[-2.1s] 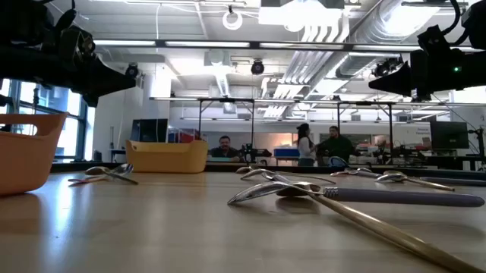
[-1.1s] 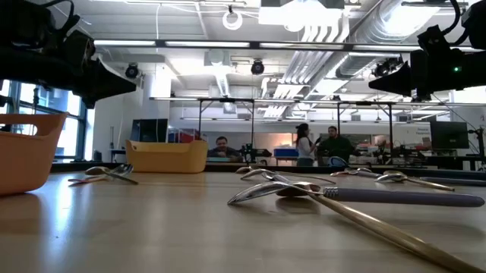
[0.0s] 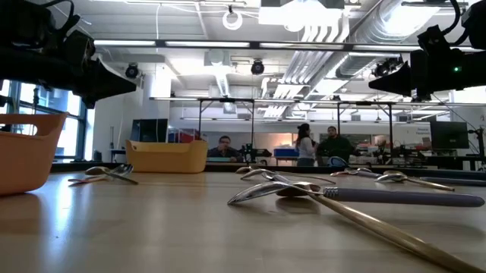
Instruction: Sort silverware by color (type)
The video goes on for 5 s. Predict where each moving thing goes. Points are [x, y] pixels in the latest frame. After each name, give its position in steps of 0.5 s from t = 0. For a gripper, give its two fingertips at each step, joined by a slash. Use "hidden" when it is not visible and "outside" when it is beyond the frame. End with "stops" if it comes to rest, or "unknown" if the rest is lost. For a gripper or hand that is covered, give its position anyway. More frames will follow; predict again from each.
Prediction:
robot's left gripper: [136, 88]/[136, 87] [136, 88]/[136, 87] [136, 84]/[136, 83] [136, 84]/[136, 83] [136, 84]/[136, 83] [136, 83]/[136, 83] [136, 83]/[136, 83] [136, 80]/[136, 80] [137, 71]/[137, 71] stops
robot's right gripper: [370, 86]/[370, 86] [370, 86]/[370, 86] [370, 86]/[370, 86] [370, 86]/[370, 86] [375, 68]/[375, 68] [379, 59]/[379, 59] [353, 75]/[353, 75] [330, 101]/[330, 101] [325, 120]/[325, 120] [331, 147]/[331, 146] [343, 165]/[340, 162]

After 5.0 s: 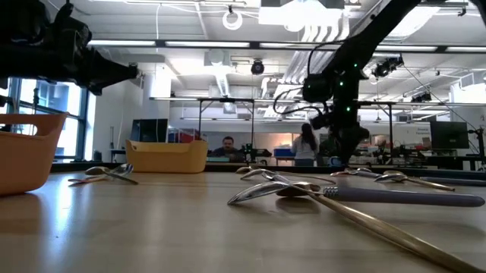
silver spoon: [352, 173] [352, 173] [352, 173] [352, 173] [352, 173] [352, 173] [352, 173] [350, 173] [343, 172] [334, 154] [318, 114]
robot's left gripper: [137, 74]/[137, 74] [137, 76]/[136, 75] [137, 76]/[136, 75] [136, 83]/[136, 83] [136, 81]/[136, 81] [136, 81]/[136, 80] [136, 86]/[136, 86] stops
robot's right gripper: [343, 165]/[340, 162] [345, 170]/[340, 167] [327, 142]/[326, 140] [328, 145]/[336, 144] [329, 156]/[338, 153] [329, 161]/[339, 163] [336, 172]/[347, 174] [334, 174]/[343, 175] [343, 177]/[344, 177] [345, 164]/[345, 164] [320, 119]/[320, 119]

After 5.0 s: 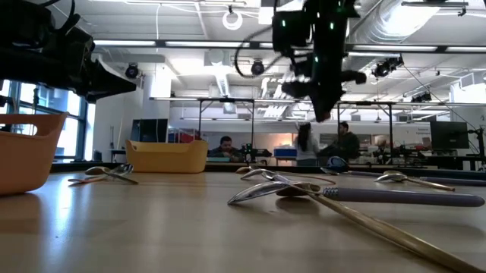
silver spoon: [318, 114] [321, 56] [323, 21] hidden [181, 51] [176, 107] [172, 133] hidden hidden hidden hidden
robot's right gripper: [320, 119]/[320, 119] [342, 70]/[342, 70] outside outside [199, 63]/[199, 63] [191, 122]/[191, 122] [193, 136]/[193, 136] [191, 141]/[191, 141] [192, 140]/[193, 140] [197, 127]/[197, 127] [239, 104]/[239, 104]

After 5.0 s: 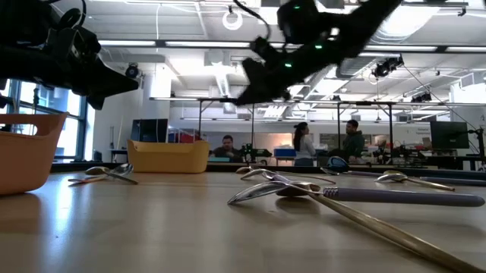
gold spoon: [110, 174] [110, 174] [110, 174] [110, 174] [110, 174] [108, 159] [101, 121] hidden hidden hidden hidden
robot's left gripper: [138, 86]/[138, 86] [143, 80]/[143, 80] [165, 89]/[165, 89] [144, 106]/[143, 105] [127, 162]/[115, 161] [117, 183]/[113, 184] [122, 140]/[122, 140] outside outside outside outside
robot's right gripper: [239, 104]/[239, 104] [292, 100]/[292, 100] [293, 100]/[293, 100] [291, 75]/[291, 75] [291, 77]/[291, 77] [292, 77]/[292, 77] [291, 70]/[291, 70] [290, 64]/[290, 64] [290, 69]/[290, 69] stops

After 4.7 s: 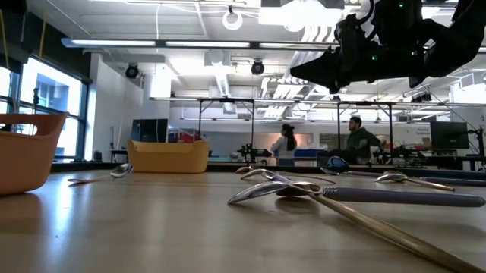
robot's left gripper: outside outside outside outside outside outside outside outside [135, 74]/[135, 74] [220, 68]/[220, 68] [222, 85]/[222, 85]
robot's right gripper: [291, 72]/[291, 72] [290, 71]/[290, 71] [291, 75]/[291, 75] [291, 76]/[291, 76] [291, 76]/[291, 76] [291, 76]/[291, 76] [291, 76]/[291, 76] [291, 76]/[291, 76] [295, 51]/[295, 51] [310, 77]/[310, 77] [325, 119]/[329, 123]

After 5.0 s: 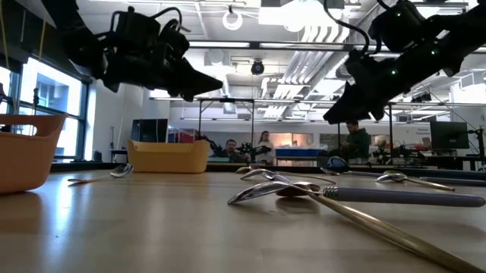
robot's left gripper: [222, 85]/[222, 85] [221, 87]/[221, 87] [210, 95]/[210, 95] [208, 100]/[208, 100] [208, 99]/[208, 99] [208, 99]/[208, 99] [208, 99]/[208, 99] [208, 100]/[208, 100] [208, 100]/[208, 100] [208, 100]/[208, 100] [209, 96]/[209, 96]
robot's right gripper: [325, 119]/[329, 123] [381, 127]/[384, 128] [402, 146]/[403, 146] [417, 175]/[417, 172] [421, 184]/[421, 182] [421, 180]/[421, 180] [414, 148]/[414, 148] [449, 157]/[449, 157] [438, 169]/[442, 168] [433, 175]/[437, 174] [439, 187]/[443, 185]

